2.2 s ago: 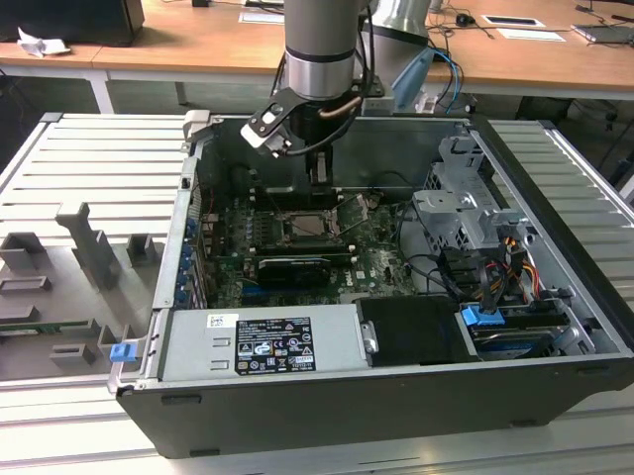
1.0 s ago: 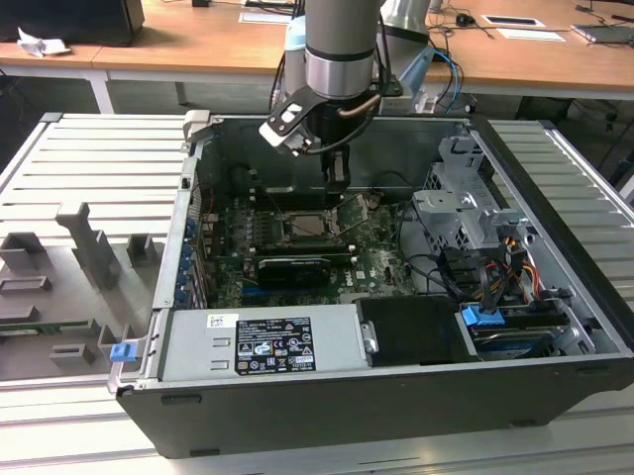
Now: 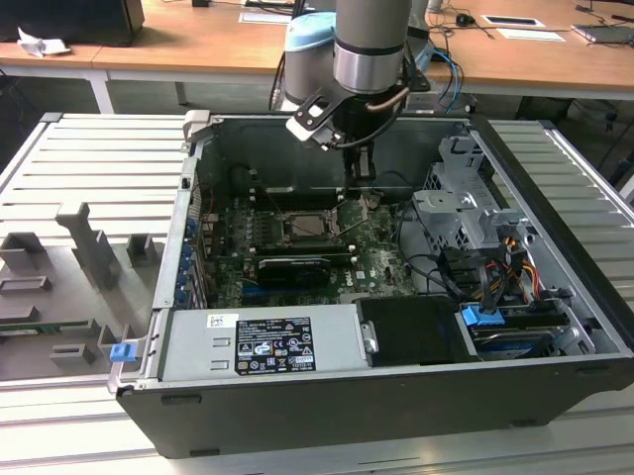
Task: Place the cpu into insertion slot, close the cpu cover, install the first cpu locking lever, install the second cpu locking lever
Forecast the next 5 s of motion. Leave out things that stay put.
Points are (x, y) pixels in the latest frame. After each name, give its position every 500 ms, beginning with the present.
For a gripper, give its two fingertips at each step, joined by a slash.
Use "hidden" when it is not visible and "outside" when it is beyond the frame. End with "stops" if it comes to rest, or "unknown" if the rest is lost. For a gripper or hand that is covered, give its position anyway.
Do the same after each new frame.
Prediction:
gripper: (351, 201)/(351, 201) (367, 203)/(367, 203) (372, 204)/(372, 203) (375, 205)/(375, 205) (379, 207)/(379, 207) (377, 210)/(377, 210) (375, 210)/(375, 210) (371, 211)/(371, 210) (369, 211)/(369, 210) (367, 211)/(367, 210) (364, 211)/(363, 210)

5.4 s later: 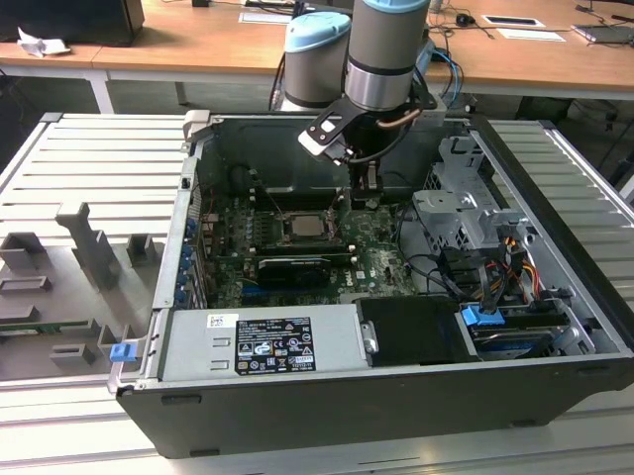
metal CPU socket cover: (337, 210) (334, 209) (331, 209) (327, 211) (321, 215) (316, 219) (310, 224) stops
gripper: (356, 211)/(356, 211) (350, 211)/(350, 211) (345, 211)/(345, 211) (339, 211)/(339, 211) (334, 211)/(334, 211) (327, 216)/(327, 215) (319, 217)/(319, 216) (314, 217)/(313, 216) (309, 217)/(309, 216) (308, 214)/(308, 214) (309, 206)/(309, 206)

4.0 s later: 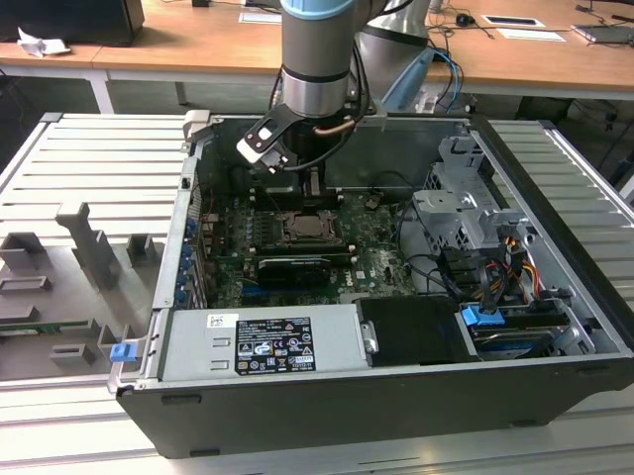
gripper: (309, 217)/(309, 216) (308, 214)/(308, 214) (309, 206)/(309, 206) (309, 196)/(309, 196) stops

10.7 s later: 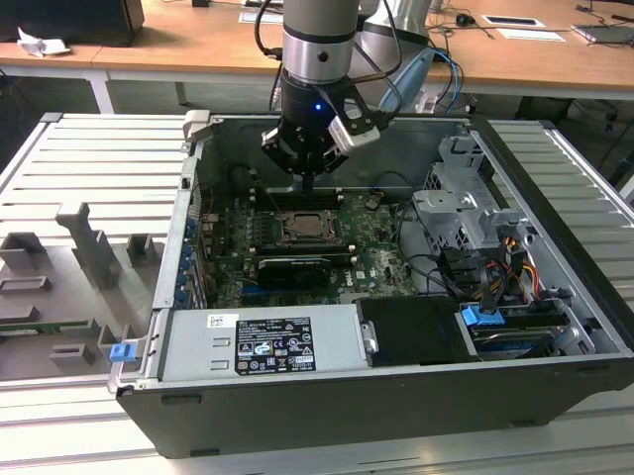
gripper: (306, 197)/(306, 197) (307, 197)/(306, 197) (307, 198)/(306, 198) (301, 199)/(301, 199) (301, 200)/(301, 200) (300, 202)/(300, 202) (290, 203)/(289, 203) (284, 205)/(283, 206) (272, 206)/(271, 206) (265, 206)/(265, 206) (263, 206)/(262, 206)

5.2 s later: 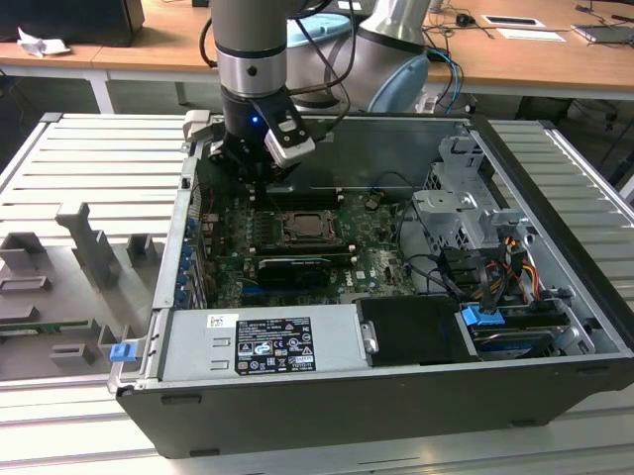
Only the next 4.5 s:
gripper: (261, 205)/(261, 205) (256, 203)/(256, 203) (254, 200)/(254, 200) (253, 199)/(253, 199) (253, 197)/(252, 197) (253, 196)/(252, 196) (257, 195)/(257, 195) (262, 195)/(262, 195) (265, 195)/(264, 195) (270, 195)/(269, 195)

